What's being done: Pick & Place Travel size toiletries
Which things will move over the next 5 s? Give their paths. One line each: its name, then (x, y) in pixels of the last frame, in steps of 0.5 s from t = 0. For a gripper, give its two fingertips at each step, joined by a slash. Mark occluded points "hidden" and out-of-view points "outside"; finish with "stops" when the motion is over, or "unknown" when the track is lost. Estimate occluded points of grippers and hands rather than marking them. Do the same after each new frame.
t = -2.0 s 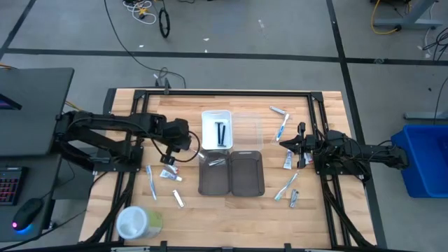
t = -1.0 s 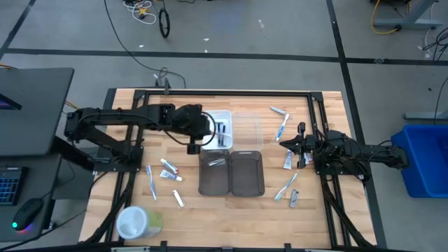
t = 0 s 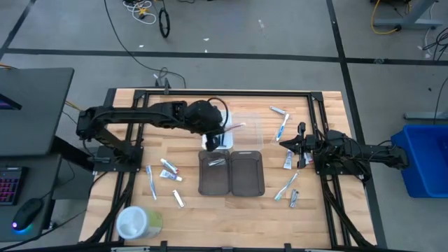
pink toothbrush: (229, 129) (232, 121) (236, 113) (239, 108) (242, 116) (246, 122) (246, 122) (246, 122) (246, 122) (245, 129) (244, 137)
robot's left gripper: (224, 130)/(224, 132) (229, 132)/(230, 133) (229, 124)/(229, 125) (233, 112)/(233, 113) (238, 120)/(239, 121) (240, 125)/(241, 126) (243, 123)/(244, 123) (244, 122)/(245, 122) (243, 126)/(244, 126) stops

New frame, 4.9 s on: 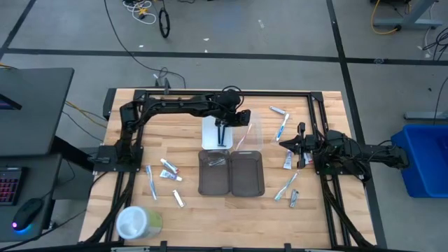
robot's left gripper: (241, 125)/(247, 125) (242, 123)/(248, 122) (244, 122)/(246, 122) (244, 119)/(244, 119) (239, 109)/(239, 109) (230, 112)/(230, 112) (215, 127)/(215, 127) (204, 142)/(204, 142) (194, 155)/(194, 155) (188, 168)/(188, 168) (184, 175)/(183, 176)

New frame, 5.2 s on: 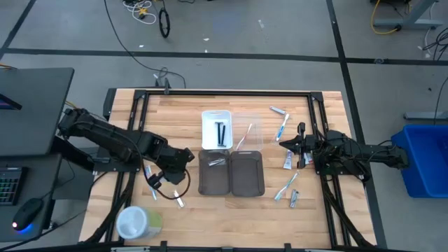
robot's left gripper: (183, 178)/(181, 180) (184, 182)/(178, 186) (181, 182)/(174, 188) (180, 186)/(173, 191) (180, 193)/(172, 198) (178, 195)/(171, 199) (180, 193)/(172, 197) (178, 193)/(171, 197) stops

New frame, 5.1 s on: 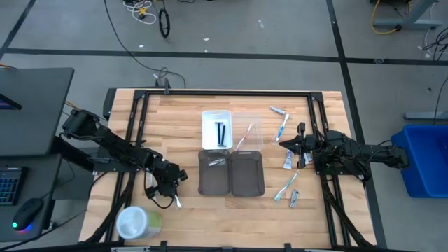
silver nail clipper: (177, 200) (179, 198) (179, 199) (178, 198) (176, 195) (182, 188) (191, 178) (199, 163) (203, 157) (207, 160) (211, 163)
robot's left gripper: (177, 196)/(174, 197) (177, 196)/(174, 197) (179, 196)/(175, 198) (177, 195)/(174, 196) (173, 188)/(170, 190) (183, 184)/(180, 186) (189, 175)/(187, 178) (196, 159)/(194, 163) (202, 153)/(201, 157) (208, 153)/(208, 157) (210, 160)/(209, 163)

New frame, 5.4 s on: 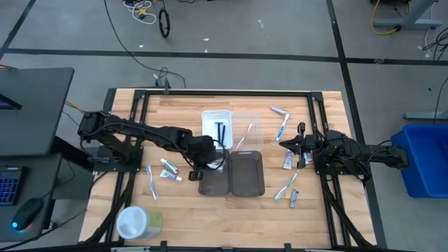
silver nail clipper: (214, 166) (216, 167) (216, 168) (214, 170) (213, 176) stops
robot's left gripper: (210, 164)/(209, 167) (212, 164)/(212, 168) (211, 167)/(211, 170) (211, 166)/(211, 170) (213, 165)/(212, 172) (212, 167)/(211, 174) (212, 168)/(212, 170) (212, 166)/(212, 166) (204, 163)/(204, 163) (200, 162)/(200, 162) (192, 163)/(192, 163)

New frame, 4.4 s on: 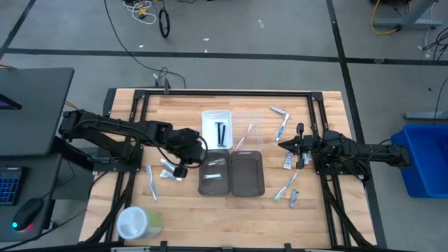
robot's left gripper: (201, 162)/(201, 162) (193, 163)/(193, 163) (186, 164)/(186, 164) (175, 162)/(175, 162) (172, 159)/(171, 160) (170, 160)/(166, 164) (173, 156)/(165, 164) (172, 160)/(164, 168) stops

